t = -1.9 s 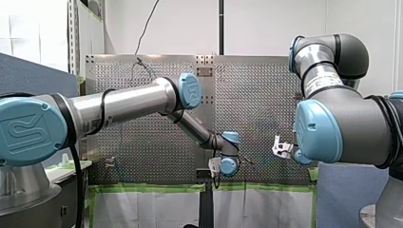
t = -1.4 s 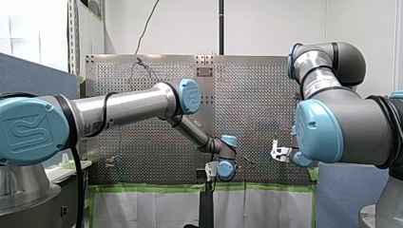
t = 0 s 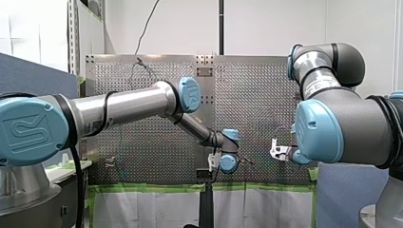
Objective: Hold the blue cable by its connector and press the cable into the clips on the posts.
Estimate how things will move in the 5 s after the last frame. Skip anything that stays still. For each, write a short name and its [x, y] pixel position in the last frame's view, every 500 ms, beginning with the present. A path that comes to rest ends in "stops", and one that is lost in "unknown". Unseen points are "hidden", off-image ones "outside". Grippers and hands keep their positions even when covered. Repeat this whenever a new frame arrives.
robot's left gripper: [234, 158] [232, 162] [233, 158] [235, 169] [245, 157] [241, 160] [244, 161] [247, 161] [247, 167] stops

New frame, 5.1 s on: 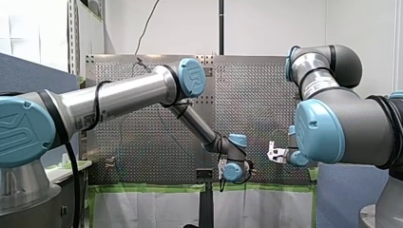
blue cable: [181, 147] [181, 148] [179, 151] [178, 153] [177, 155] stops
robot's left gripper: [250, 165] [248, 166] [245, 169] [243, 166] [242, 160] [245, 150] [236, 157] [230, 165] [230, 160] [223, 168] [222, 167]
robot's right gripper: [280, 154] [281, 159] [282, 167] [282, 165] [279, 165] [279, 165] stops

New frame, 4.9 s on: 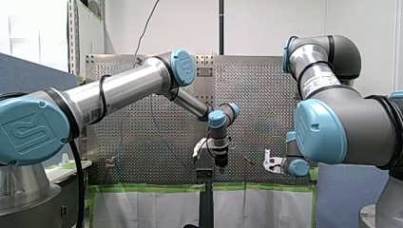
blue cable: [177, 157] [177, 158] [177, 158] [177, 158] [177, 158] [178, 157] [179, 154] [179, 154] [179, 154] [180, 152] [181, 150]
robot's left gripper: [223, 168] [223, 175] [228, 171] [227, 175] [224, 187] [221, 195] [220, 197] [223, 195] [224, 193] [226, 182] [232, 183]
robot's right gripper: [276, 164] [275, 164] [275, 163] [275, 163] [274, 163] [274, 163] [274, 163] [274, 163] [276, 163] [279, 162] [284, 161]

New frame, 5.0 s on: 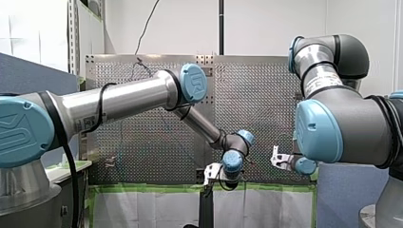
robot's left gripper: [232, 183] [237, 172] [238, 165] [237, 162] [236, 162] [236, 160] [235, 161] [235, 159] [234, 163] stops

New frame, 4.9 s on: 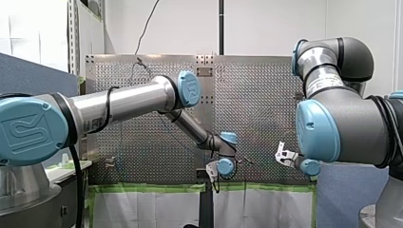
blue cable: [182, 150] [182, 149] [184, 146] [187, 142] [188, 140] stops
robot's left gripper: [232, 162] [231, 162] [230, 161] [229, 159] [229, 158] [228, 160] [231, 164] [239, 160] [239, 164] [243, 167] [247, 164]
robot's right gripper: [287, 156] [288, 153] [289, 155] [295, 150] stops

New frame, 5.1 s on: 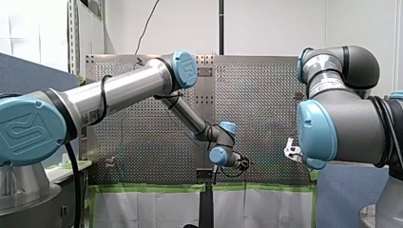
blue cable: [190, 138] [190, 138] [190, 138] [189, 139] [188, 141] [187, 142] [186, 144] [186, 145] stops
robot's left gripper: [248, 164] [248, 164] [247, 164] [246, 158] [238, 143] [234, 133] [230, 126] [226, 121] [220, 115] [209, 107] [199, 97]
robot's right gripper: [297, 152] [297, 152] [297, 152] [296, 152] [295, 152] [294, 153] [292, 154] [290, 154] stops

